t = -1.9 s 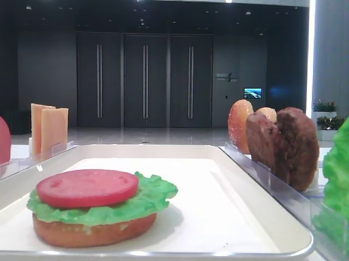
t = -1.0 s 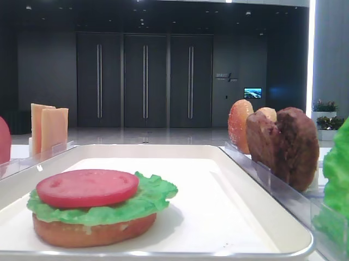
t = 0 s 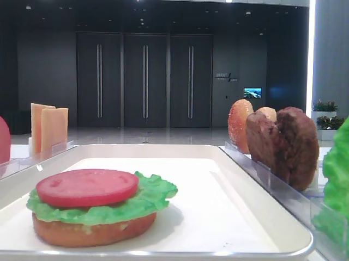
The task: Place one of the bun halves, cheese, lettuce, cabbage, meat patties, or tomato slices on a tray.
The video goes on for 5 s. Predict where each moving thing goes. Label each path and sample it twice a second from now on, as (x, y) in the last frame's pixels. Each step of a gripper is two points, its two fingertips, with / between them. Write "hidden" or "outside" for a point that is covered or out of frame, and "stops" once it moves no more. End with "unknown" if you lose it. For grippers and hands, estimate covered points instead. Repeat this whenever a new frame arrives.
brown meat patty: (268, 149) (268, 149) (268, 149) (268, 149) (268, 149) (268, 149) (271, 149) (271, 135) (259, 59) (224, 17) (119, 27)
black robot gripper: outside (279, 20)/(318, 27) (236, 52)/(280, 63) (213, 80)/(259, 94) (229, 106)/(275, 116) (233, 129)/(278, 135) (252, 136)/(282, 138) (259, 121)/(281, 122) (247, 36)/(271, 40) outside outside

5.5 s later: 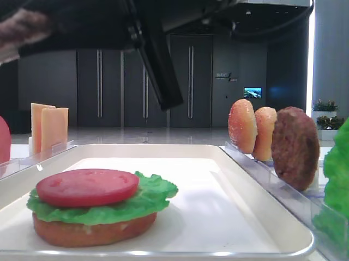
brown meat patty: (8, 38) (33, 74) (57, 111) (73, 136) (78, 146) (82, 156) (89, 169) (96, 181) stops
black robot gripper: (2, 18)/(20, 52) (33, 52)/(52, 78) (65, 86)/(84, 104) (84, 109)/(105, 123) (89, 118)/(110, 133) (93, 128)/(114, 142) (107, 109)/(139, 136) (121, 90)/(164, 129) outside outside outside

